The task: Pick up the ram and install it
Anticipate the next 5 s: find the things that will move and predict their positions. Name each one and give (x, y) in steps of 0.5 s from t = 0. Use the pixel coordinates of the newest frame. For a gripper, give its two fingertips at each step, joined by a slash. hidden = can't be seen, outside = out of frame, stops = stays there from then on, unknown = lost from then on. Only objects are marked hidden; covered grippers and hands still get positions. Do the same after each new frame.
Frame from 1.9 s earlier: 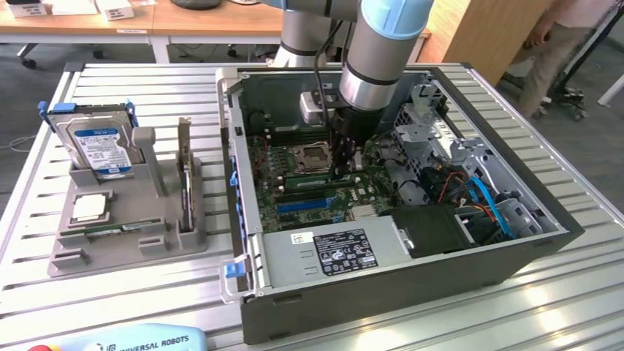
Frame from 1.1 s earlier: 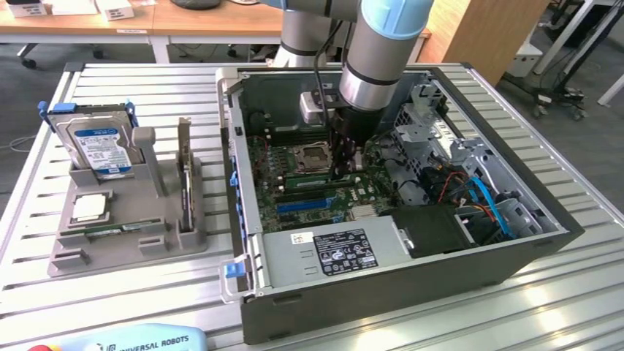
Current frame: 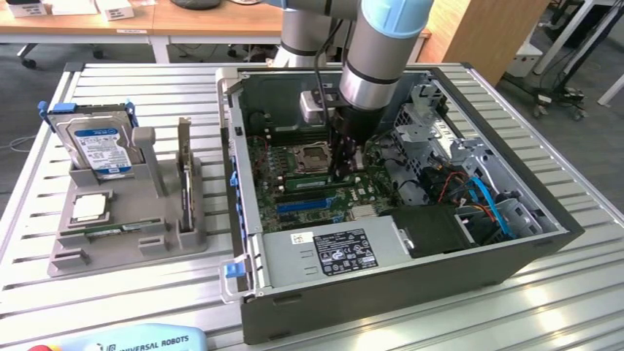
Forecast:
gripper: (334, 174)/(336, 180) (335, 169)/(337, 176) (336, 164)/(339, 171) (337, 161)/(340, 167) (338, 158)/(341, 164) stops

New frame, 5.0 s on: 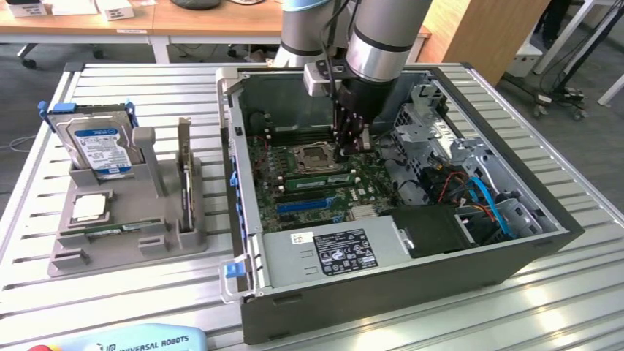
gripper: (340, 160)/(340, 160) (340, 160)/(340, 160) (342, 160)/(342, 160) (351, 159)/(351, 159) (356, 158)/(356, 159) (356, 158)/(356, 159) (356, 159)/(356, 159) (356, 160)/(356, 160) stops

